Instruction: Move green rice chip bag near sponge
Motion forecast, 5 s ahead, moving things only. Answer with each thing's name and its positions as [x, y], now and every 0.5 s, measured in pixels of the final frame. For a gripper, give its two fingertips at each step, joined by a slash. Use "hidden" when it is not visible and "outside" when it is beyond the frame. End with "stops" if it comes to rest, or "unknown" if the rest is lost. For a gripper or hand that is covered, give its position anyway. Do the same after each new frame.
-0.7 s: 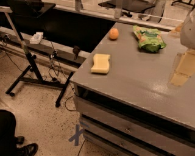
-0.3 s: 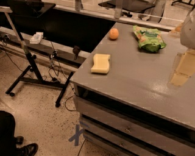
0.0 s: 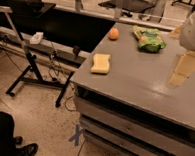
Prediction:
green rice chip bag: [149, 39] [149, 39] [149, 39] [149, 39] [149, 39] [149, 39] [149, 39] [150, 38] [150, 37] [150, 39] [149, 44]
robot gripper: [171, 86]/[168, 35] [166, 76]/[169, 32] [159, 67]/[168, 29] [152, 58]/[167, 26] [147, 51]/[163, 27] [145, 52]/[160, 29] [144, 53]/[158, 32] [146, 50]/[155, 34] [147, 47]/[154, 36] [150, 45]/[154, 38] [153, 44]/[155, 39]

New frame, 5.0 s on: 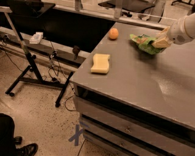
green rice chip bag: [149, 44] [144, 52] [140, 59] [134, 60] [128, 60] [123, 60] [120, 63] [120, 70] [120, 72] stops
yellow sponge: [101, 64] [101, 64] [101, 64] [100, 64] [99, 65] [99, 66] [97, 69] [95, 78] [94, 80] [94, 82] [93, 86]
robot gripper: [153, 44]/[155, 39] [150, 52]/[152, 46] [148, 60]/[148, 54] [142, 61]/[142, 54] [136, 62]/[136, 55] [131, 63]/[132, 55] [128, 70]/[129, 54] [133, 78]/[135, 44] [138, 79]/[140, 41] [143, 73]/[146, 37] [152, 58]/[157, 26]

